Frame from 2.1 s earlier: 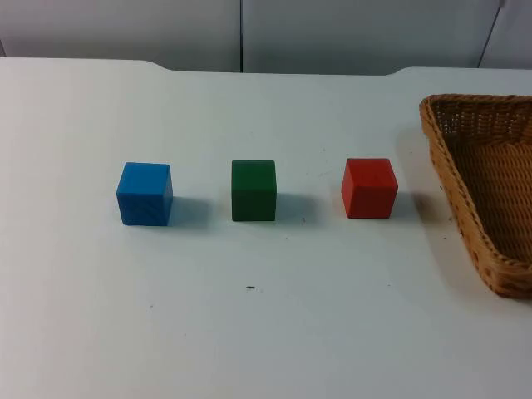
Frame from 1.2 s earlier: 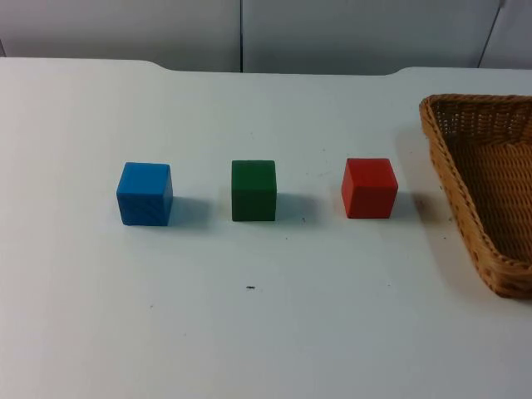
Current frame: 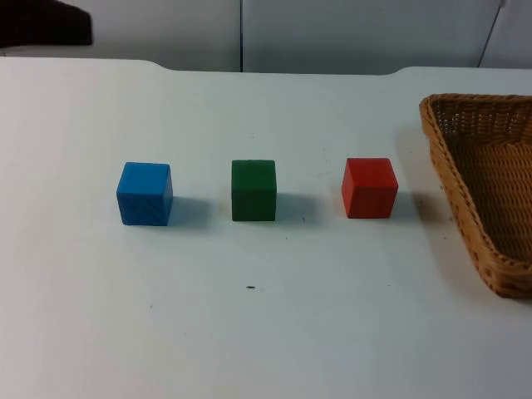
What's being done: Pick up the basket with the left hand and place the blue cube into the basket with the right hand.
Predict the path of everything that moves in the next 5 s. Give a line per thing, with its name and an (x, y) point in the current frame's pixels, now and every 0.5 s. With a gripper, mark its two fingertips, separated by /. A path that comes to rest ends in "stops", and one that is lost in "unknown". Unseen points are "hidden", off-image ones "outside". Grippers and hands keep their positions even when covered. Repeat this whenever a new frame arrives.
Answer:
wicker basket: (502, 190) (502, 190) (502, 190) (502, 190) (502, 190) (504, 189) (518, 172) (462, 134) (355, 89) (234, 85) (137, 101)
robot's left gripper: (95, 26)/outside (285, 97)/(364, 66) (393, 201)/(479, 185) (437, 245)/(521, 232) (460, 259)/outside (468, 257)/(521, 246) (501, 243)/(511, 240) (516, 118)/(527, 115) (296, 115)/(306, 112) (114, 122)/(124, 118) outside

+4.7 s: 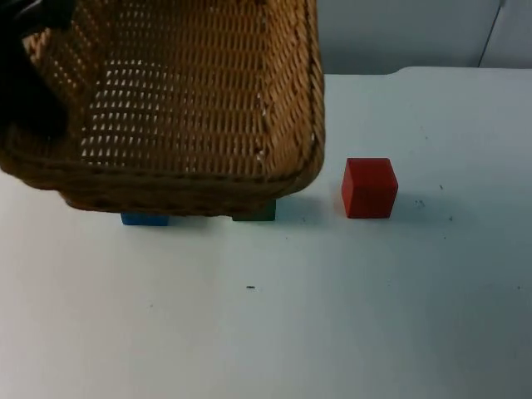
wicker basket: (170, 90) (114, 108) (85, 140) (61, 167) (35, 146) (33, 150) (29, 144) (24, 138) stops
robot's left gripper: (45, 123)/(56, 118) outside outside outside outside outside outside stops
robot's right gripper: outside outside outside outside (237, 61)/(281, 16) (167, 128)/(205, 83) (132, 181)/(167, 136) (131, 210)/(164, 166) (133, 221)/(165, 176) (135, 213)/(162, 176) (139, 207)/(158, 180)

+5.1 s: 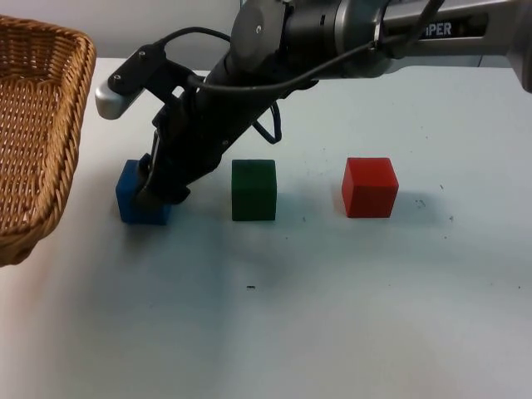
wicker basket: (23, 136) (24, 133) (25, 128) (27, 122) (47, 119) (52, 121) (52, 122) (55, 126) (64, 156) (61, 169) (60, 177)
blue cube: (145, 192) (149, 177) (164, 39) hidden (2, 35) (12, 100) (21, 116) (26, 121) (49, 152) (48, 168) (48, 177)
robot's right gripper: (139, 207)/(159, 180) (143, 196)/(165, 171) (162, 64)/(187, 36) outside outside (4, 131)/(39, 102) outside/(49, 94) outside outside (70, 6)/outside (68, 6)/outside

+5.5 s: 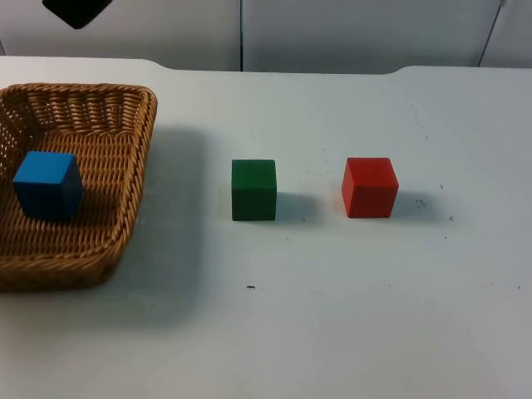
robot's right gripper: (68, 6)/outside (61, 3)/outside outside outside (210, 13)/outside (363, 154)/(415, 60) outside outside stops

